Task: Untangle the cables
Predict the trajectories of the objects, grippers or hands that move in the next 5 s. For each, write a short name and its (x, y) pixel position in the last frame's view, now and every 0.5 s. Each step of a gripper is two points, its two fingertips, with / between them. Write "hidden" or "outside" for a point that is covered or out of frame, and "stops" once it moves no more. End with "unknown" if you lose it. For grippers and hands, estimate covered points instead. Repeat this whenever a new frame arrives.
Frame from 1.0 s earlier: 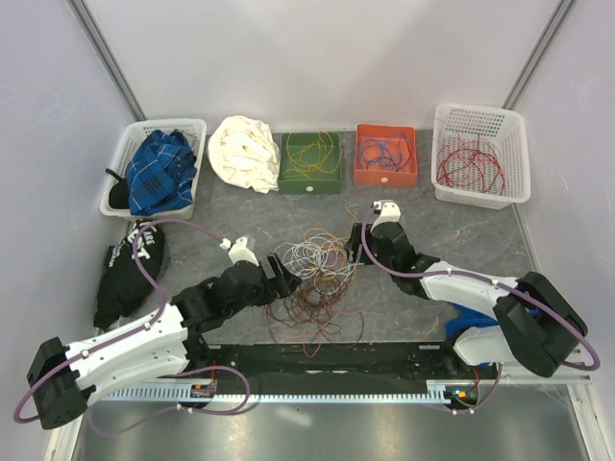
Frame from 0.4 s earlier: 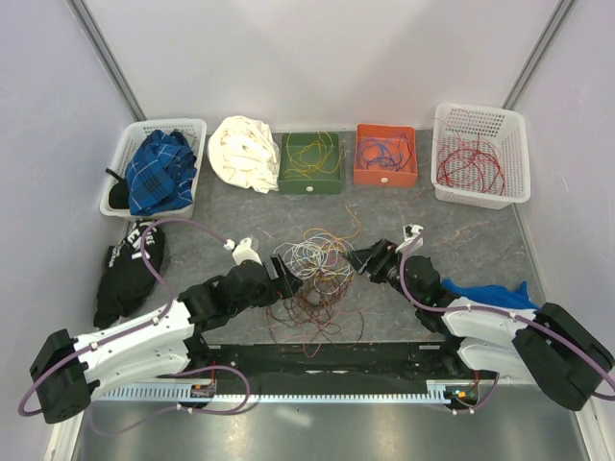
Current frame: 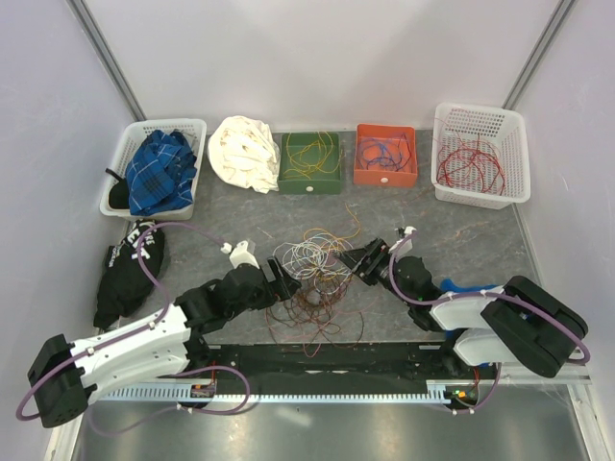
thin pink cable: (327, 274) (327, 274) (327, 274) (327, 271) (335, 239) (345, 210) (392, 132) (453, 89) (538, 78) (566, 86) (517, 139)
robot's left gripper: (274, 293)/(299, 283) (272, 293)/(297, 284) (272, 294)/(297, 284) (270, 292)/(295, 283) (264, 265)/(288, 257) (264, 228)/(284, 227) (264, 242)/(285, 236) (258, 257)/(278, 251) (264, 271)/(285, 264) (265, 280)/(286, 271) (265, 281)/(288, 272)
robot's right gripper: (335, 254)/(345, 262) (328, 254)/(340, 262) (329, 253)/(341, 261) (335, 236)/(335, 236) (331, 175)/(331, 175) (350, 146)/(350, 146) (414, 92)/(414, 92) outside (580, 6)/(580, 6) (555, 57)/(555, 57) (513, 61)/(535, 85)

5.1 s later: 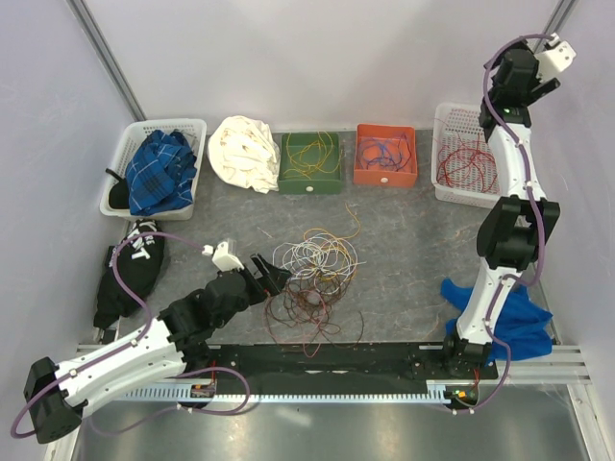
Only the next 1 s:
robot's right gripper: (506, 58)/(528, 84) (395, 91)/(420, 110) (332, 221)/(362, 220)

